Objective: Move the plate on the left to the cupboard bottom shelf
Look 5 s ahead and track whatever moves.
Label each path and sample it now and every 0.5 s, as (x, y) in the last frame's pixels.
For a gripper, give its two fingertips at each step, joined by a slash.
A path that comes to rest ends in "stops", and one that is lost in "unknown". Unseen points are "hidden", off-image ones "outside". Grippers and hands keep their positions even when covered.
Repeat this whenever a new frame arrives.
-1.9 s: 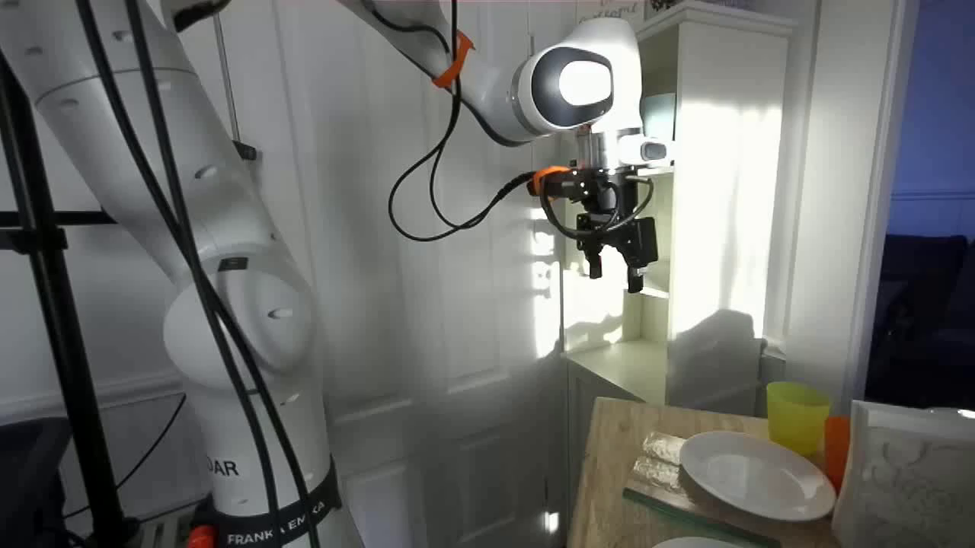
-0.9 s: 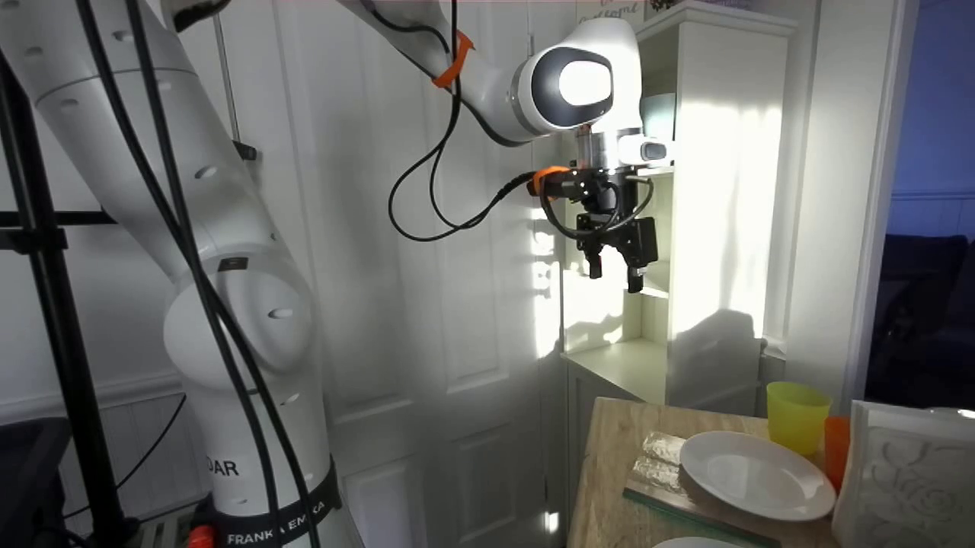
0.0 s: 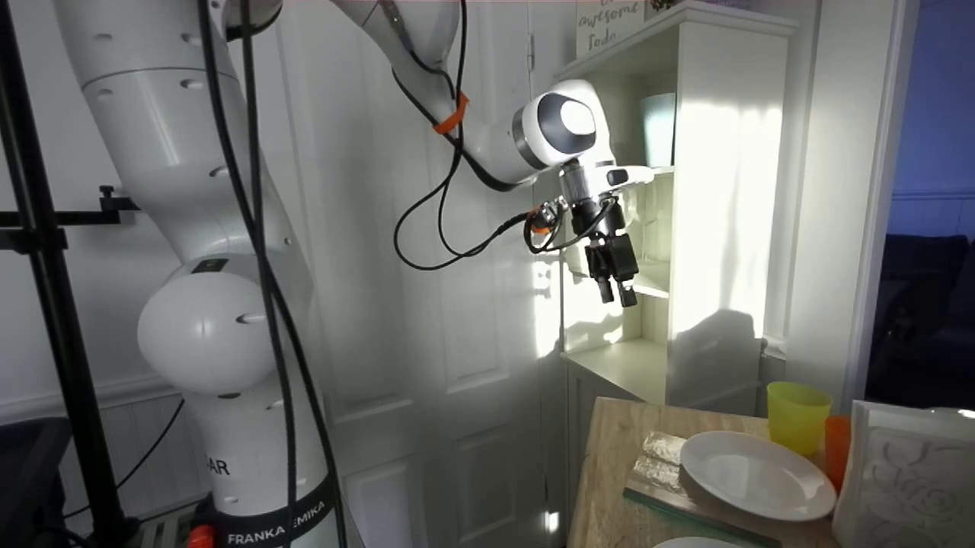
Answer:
gripper: (630, 304)/(611, 301) (664, 331)/(656, 340) (679, 355)/(678, 375) (684, 357)/(683, 377) (700, 387)/(691, 402) (717, 410)/(701, 418) (724, 417)/(704, 424) (731, 428)/(709, 435) (737, 436)/(712, 442) (737, 447)/(722, 450) (731, 454)/(728, 454)

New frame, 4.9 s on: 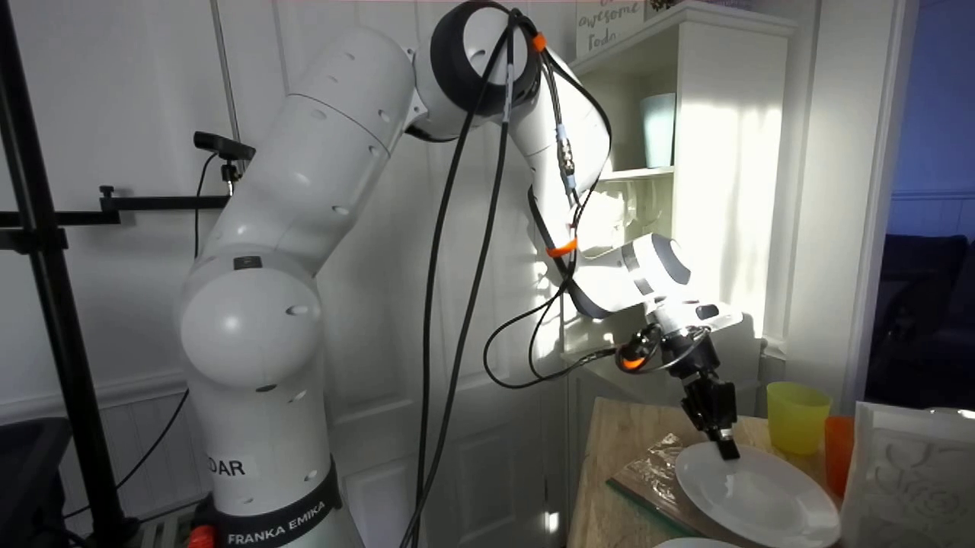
white plate: (757, 495) (749, 484) (709, 461) (660, 412) (617, 372) (594, 357) (580, 352) (573, 353) (576, 342) (587, 335) (603, 336)
gripper: (731, 455)/(727, 455) (729, 442)/(726, 442) (693, 418)/(692, 419) (642, 384)/(641, 385) (591, 358)/(591, 360) (567, 351)/(566, 352) (543, 351)/(542, 353) (544, 351)/(543, 353) (539, 340)/(539, 342) (559, 337)/(559, 339) (582, 342)/(582, 344)

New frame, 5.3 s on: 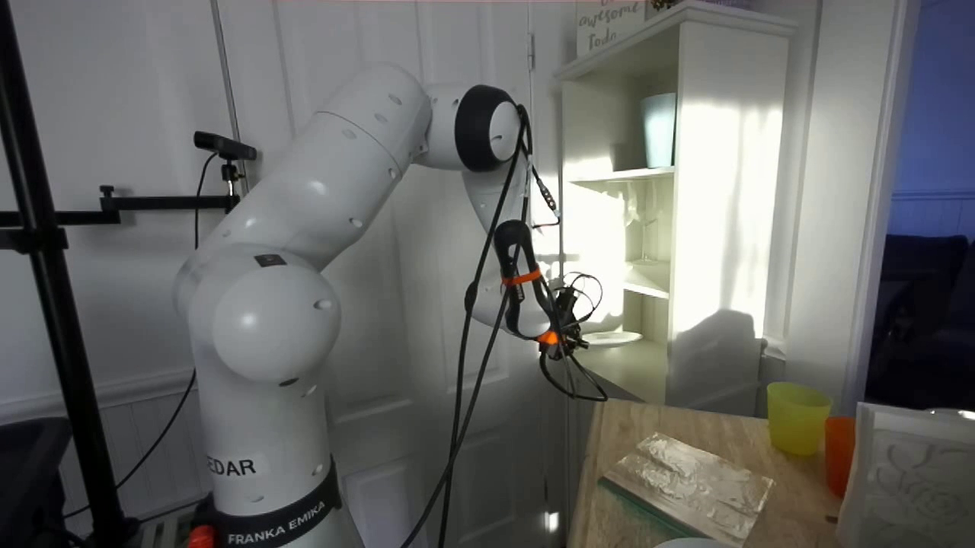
white plate: (608, 338) (605, 344) (606, 348) (608, 349) (611, 351) (615, 352) (619, 352) stops
gripper: (584, 342)/(583, 344) (581, 347)/(581, 348) (585, 350)/(584, 351) (586, 350)/(585, 352) (589, 353)/(589, 355) (592, 353)/(591, 354) (595, 347)/(586, 362) (599, 342)/(592, 356) (603, 342)/(596, 355) (595, 347)/(587, 359) (576, 340)/(563, 357)

